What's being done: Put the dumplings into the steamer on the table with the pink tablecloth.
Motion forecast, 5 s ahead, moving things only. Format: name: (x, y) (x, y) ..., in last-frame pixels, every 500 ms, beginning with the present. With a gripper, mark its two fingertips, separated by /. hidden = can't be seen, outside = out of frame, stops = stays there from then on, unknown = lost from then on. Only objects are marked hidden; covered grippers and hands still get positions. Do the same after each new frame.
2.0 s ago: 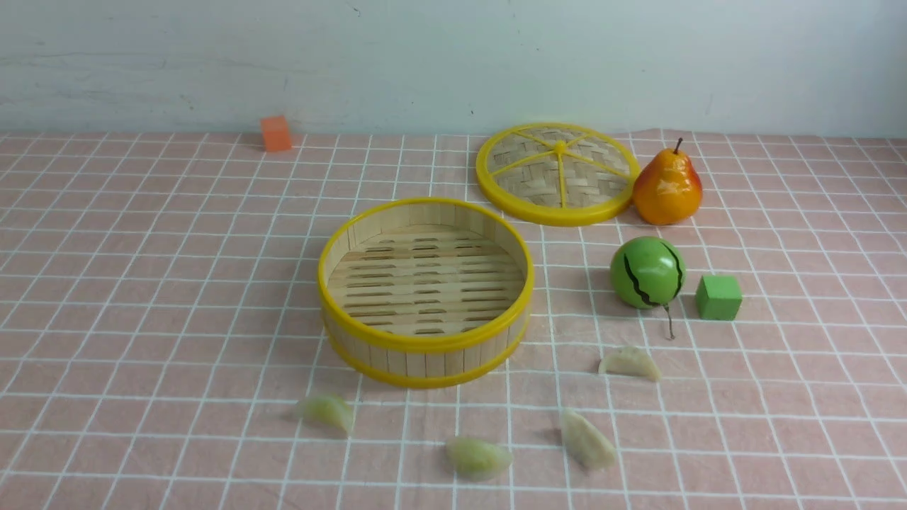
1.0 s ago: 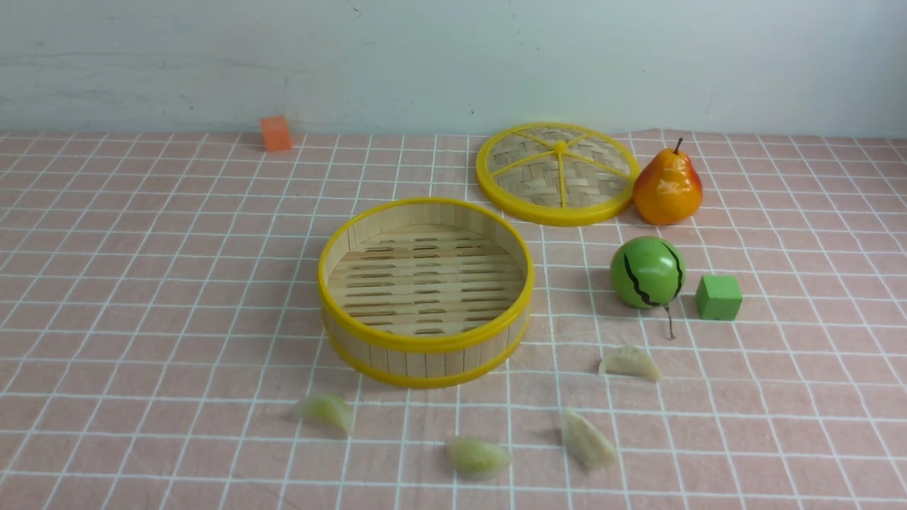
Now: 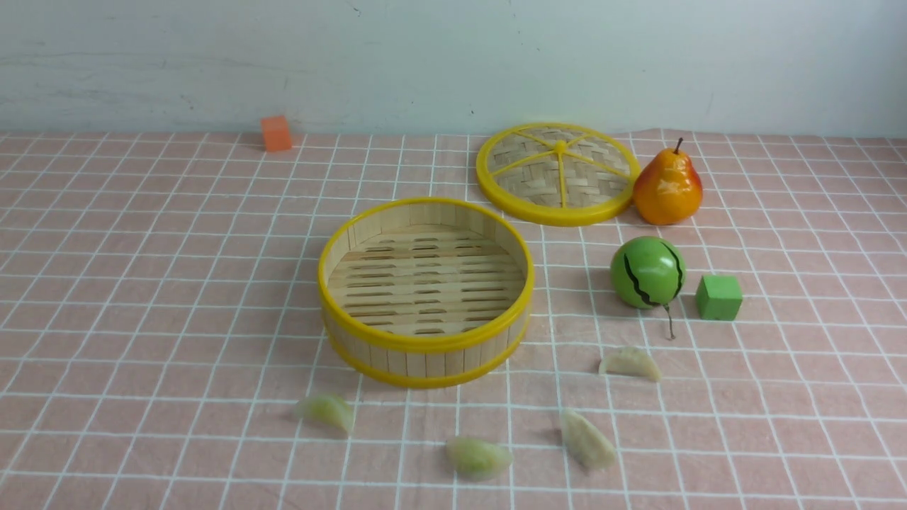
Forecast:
pale green dumpling: (326, 414) (326, 414) (326, 414) (326, 414) (326, 414) (326, 414) (326, 414) hidden hidden (317, 438) (365, 363)
robot's left gripper: outside outside outside (24, 501)/(24, 501) (215, 474)/(215, 474) (297, 379)/(311, 406) (318, 360)/(342, 401) (320, 373)/(350, 398) (313, 418)/(346, 445) (320, 427)/(338, 440) (359, 253)/(382, 261)

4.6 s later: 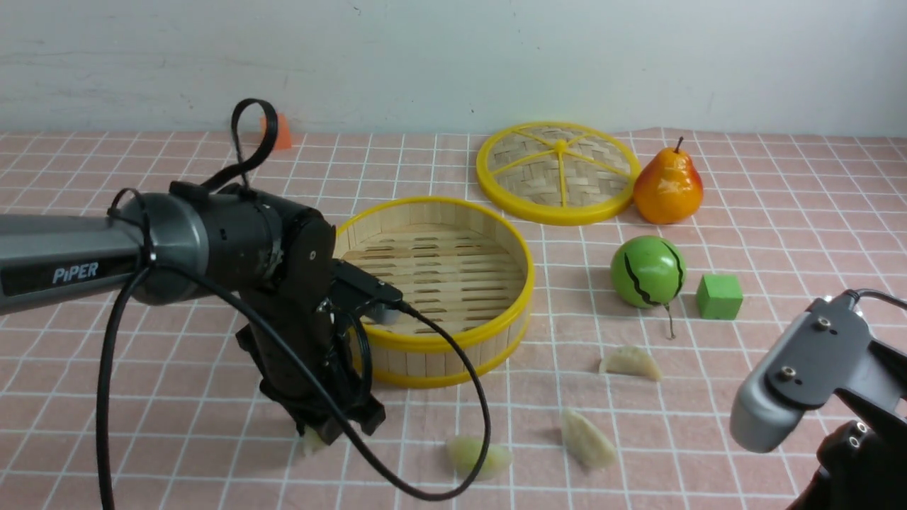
pale green dumpling: (317, 436) (377, 344) (437, 252) (446, 275) (451, 268) hidden hidden hidden hidden (451, 268) (451, 268)
pale green dumpling: (478, 458) (478, 458) (478, 458) (478, 458) (478, 458) (478, 458) hidden hidden hidden (410, 243) (380, 275)
robot's left gripper: (320, 420)/(338, 433) (379, 227)/(402, 234) (434, 245)/(455, 250) (432, 263)/(469, 271) (445, 173)/(489, 192) (452, 402)/(463, 446) (485, 429)/(491, 476) (484, 448)/(487, 487) (505, 363)/(523, 384) (398, 225)/(423, 229) (383, 273)/(406, 275)

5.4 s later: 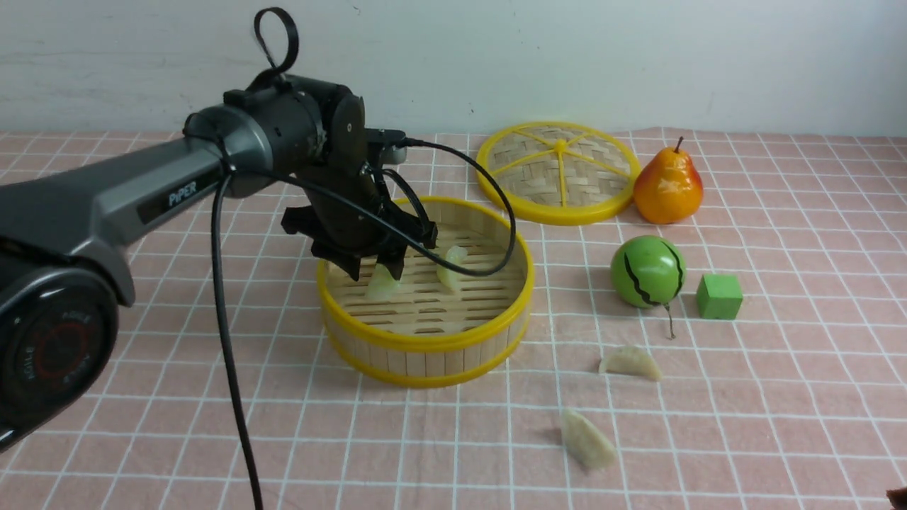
white dumpling: (587, 441) (587, 441) (587, 441) (591, 448) (574, 387) (428, 278) (417, 319) (412, 311) stops
robot's left gripper: (367, 267)/(405, 271) (275, 100)/(292, 103) outside (16, 321)/(16, 321) outside outside outside outside outside (1, 418)/(7, 419) (12, 439)/(18, 441)
robot's right gripper: outside (746, 399)/(760, 383) (607, 425)/(638, 397) (560, 463)/(601, 427) (552, 397)/(573, 381) (408, 277)/(431, 262) (401, 324)/(423, 311) (398, 250)/(450, 218) (614, 293)/(660, 256) (624, 368)/(652, 323) (616, 383)/(629, 357)

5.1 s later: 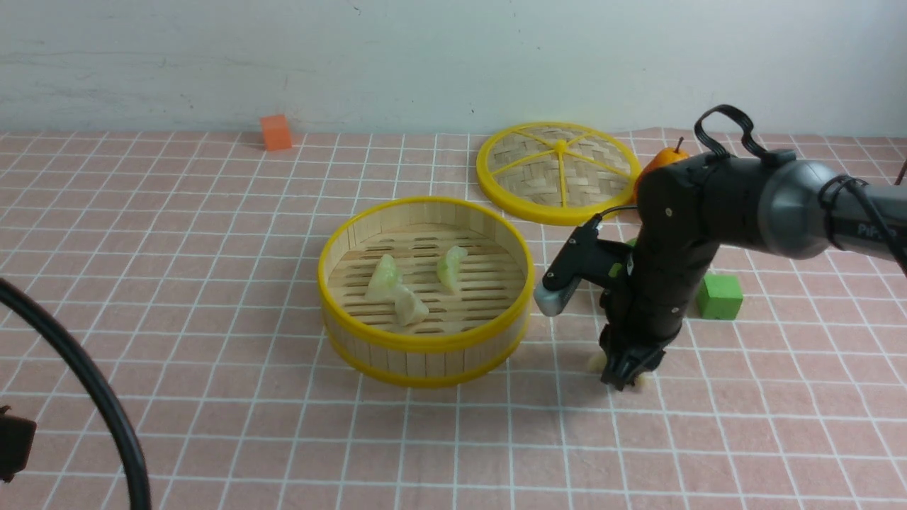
white dumpling: (618, 368) (519, 292) (463, 300) hidden (452, 306) stops
robot's left gripper: (14, 440)/(20, 442) (21, 427)/(29, 429) (21, 411)/(31, 414) (4, 454)/(16, 459) outside outside outside stops
robot's right gripper: (618, 378)/(627, 359) (544, 310)/(557, 295) (452, 287)/(468, 275) (450, 316)/(476, 296) (485, 185)/(500, 174) (611, 196)/(611, 196) (778, 222)/(780, 220) (832, 345)/(835, 342) (817, 396)/(817, 396) outside outside

